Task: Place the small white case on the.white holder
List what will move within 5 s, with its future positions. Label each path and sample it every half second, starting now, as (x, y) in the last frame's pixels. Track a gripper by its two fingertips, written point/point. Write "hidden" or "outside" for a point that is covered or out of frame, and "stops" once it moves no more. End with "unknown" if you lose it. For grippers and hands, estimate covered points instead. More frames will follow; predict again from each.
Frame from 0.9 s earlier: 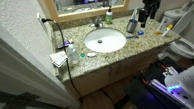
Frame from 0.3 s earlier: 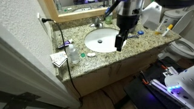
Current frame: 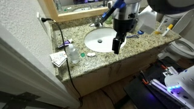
gripper: (121, 42)/(116, 52) (104, 54)/(99, 65) (102, 57)/(97, 67) (94, 60)/(88, 69) (93, 60)/(87, 69) (88, 60)/(83, 69) (87, 60)/(83, 67) (87, 60)/(84, 66) (90, 60)/(84, 69) (90, 60)/(86, 66) (89, 61)/(87, 65)

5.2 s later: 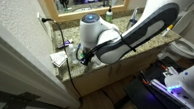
gripper: (89, 61)/(87, 64) (95, 52)/(92, 55) (97, 49)/(94, 52) (96, 52)/(93, 54) (96, 53)/(93, 55) (94, 52)/(92, 54) (95, 52)/(92, 55) (95, 53)/(92, 55) (95, 53)/(92, 55) stops

